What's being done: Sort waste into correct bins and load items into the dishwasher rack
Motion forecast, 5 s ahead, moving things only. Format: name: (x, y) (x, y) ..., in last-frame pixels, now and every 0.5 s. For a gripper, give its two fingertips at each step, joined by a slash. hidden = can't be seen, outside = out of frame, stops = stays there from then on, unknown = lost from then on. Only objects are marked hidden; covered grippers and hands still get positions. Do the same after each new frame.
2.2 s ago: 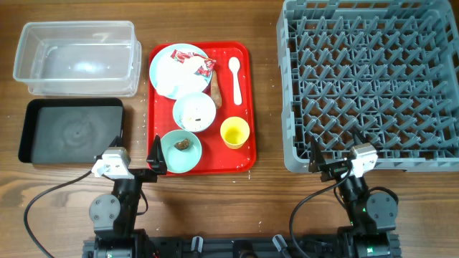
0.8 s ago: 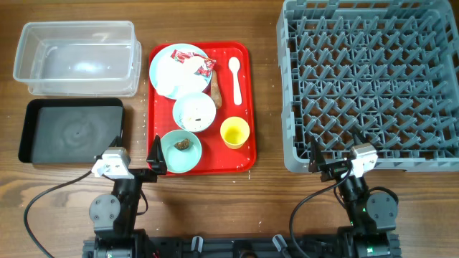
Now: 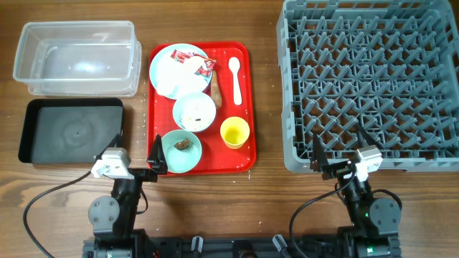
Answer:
red wrapper: (194, 62) (194, 62) (194, 62) (194, 62) (194, 62) (194, 62) (193, 61) (170, 50) (143, 50) hidden hidden
crumpled white napkin: (179, 77) (179, 77) (179, 77) (179, 77) (179, 77) (181, 77) (181, 77) (160, 68) (113, 60) (97, 66) (97, 66)
robot's left gripper: (121, 135)/(157, 135) (112, 126)/(151, 128) (112, 102)/(150, 99) (118, 82)/(155, 75) (163, 59)/(198, 59) (166, 70)/(194, 58) (180, 73)/(182, 72) (171, 48)/(171, 48) (83, 38)/(83, 38) (75, 52)/(103, 32) (147, 52)/(167, 48)
robot's right gripper: (315, 134)/(355, 124) (317, 126)/(360, 110) (312, 114)/(355, 95) (309, 104)/(348, 88) (301, 97)/(336, 90) (299, 100)/(334, 95) (299, 99)/(334, 95) (299, 99)/(334, 95) (299, 98)/(334, 93) stops

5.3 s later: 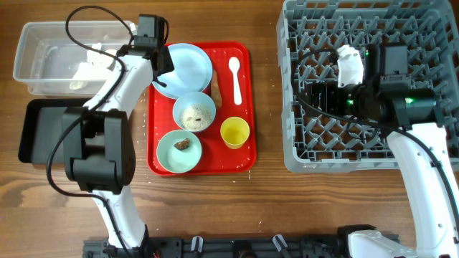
light blue bowl: (194, 112) (194, 112) (194, 112) (194, 112) (194, 112) (194, 112) (194, 112) (193, 110) (141, 102) (99, 99) (92, 105)
white rice: (196, 116) (196, 116) (196, 116) (196, 116) (196, 116) (196, 116) (196, 116) (194, 115) (138, 109) (95, 114) (93, 131)
robot's left gripper: (146, 66)/(162, 62) (147, 71)/(154, 69) (149, 70)/(149, 70) (136, 38)/(136, 38) (76, 47)/(108, 31) (160, 69)/(192, 68) (209, 113)/(222, 118) (215, 116)/(215, 116) (166, 85)/(166, 85) (92, 90)/(92, 90) (75, 93)/(75, 93)

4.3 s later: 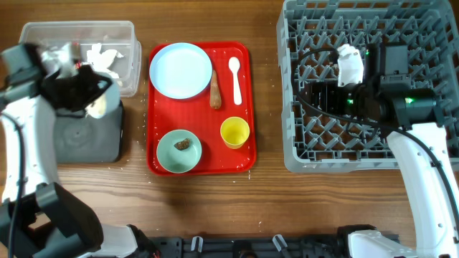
light blue bowl: (103, 96) (95, 102) (98, 104) (137, 104) (184, 118) hidden hidden hidden (187, 120) (187, 120) hidden
white rice: (97, 105) (94, 123) (92, 136) stops
mint green bowl: (179, 151) (179, 151) (179, 151) (180, 153) (182, 159) (179, 161) (163, 153) (112, 122) (94, 105) (141, 121) (179, 150)
brown food scrap: (182, 144) (182, 144) (182, 144) (183, 146) (184, 153) hidden hidden hidden hidden (100, 140) (100, 140)
robot's left gripper: (111, 82)/(111, 82) (78, 93)/(78, 93) (76, 93)/(76, 93) (152, 82)/(152, 82) (189, 113)/(204, 113) (192, 156)/(209, 154) (205, 152)/(205, 151) (119, 95)/(119, 95) (78, 97)/(78, 97) (175, 97)/(175, 97) (197, 163)/(202, 163)

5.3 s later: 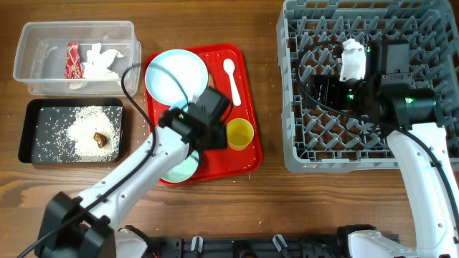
carrot: (213, 93) (213, 93) (213, 93) (213, 93) (214, 93) (82, 85) (87, 116) (89, 129) stops
yellow cup: (239, 134) (239, 134) (239, 134) (239, 134) (239, 134) (239, 134) (239, 134) (238, 134) (237, 133) (239, 132) (234, 118)
robot's left gripper: (195, 145)/(218, 143) (203, 73)/(225, 73) (214, 94)/(229, 91) (207, 94)/(224, 91) (214, 96)/(217, 96) (89, 74)/(91, 72) (86, 135)/(90, 122) (155, 96)/(172, 87) (227, 129)/(246, 137) (229, 113)/(248, 121) (227, 127)/(227, 127)

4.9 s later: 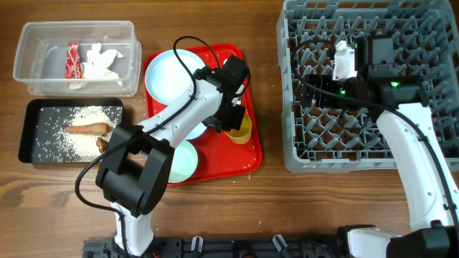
light blue bowl: (187, 120) (187, 120) (187, 120) (187, 120) (187, 120) (187, 120) (187, 120) (187, 120) (187, 120) (240, 67) (321, 0)
yellow cup: (238, 128) (216, 75) (234, 78) (269, 97) (303, 115) (323, 136) (322, 141) stops
robot's left gripper: (228, 127)/(229, 127) (212, 81)/(213, 81) (227, 79)/(227, 79) (227, 81)/(227, 77) (218, 91)/(226, 89) (215, 92)/(226, 92) (215, 92)/(225, 92) (190, 85)/(204, 83) (119, 77)/(148, 66) stops
robot's right gripper: (297, 91)/(330, 93) (265, 78)/(278, 68) (227, 89)/(228, 69) (233, 81)/(234, 68) (284, 89)/(302, 92) (317, 136)/(340, 141) (307, 135)/(341, 142) (263, 74)/(294, 74) (199, 120)/(208, 119) (262, 72)/(263, 72) outside

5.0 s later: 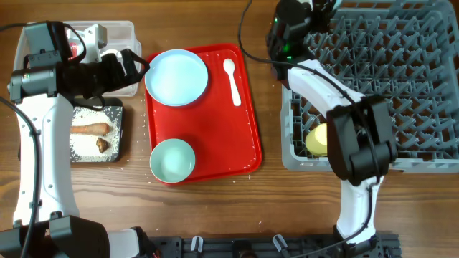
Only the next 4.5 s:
light blue bowl: (321, 0) (319, 7) (299, 9) (301, 8) (315, 2) (305, 3) (307, 6) (308, 10) (298, 27) (298, 27)
robot's right gripper: outside (336, 11)/(337, 11) (292, 29)/(305, 22) (301, 24)/(305, 22) (332, 10)/(332, 10) outside/(334, 3) (316, 15)/(328, 32) (316, 25)/(322, 33) (314, 16)/(317, 19) (310, 30)/(321, 38)

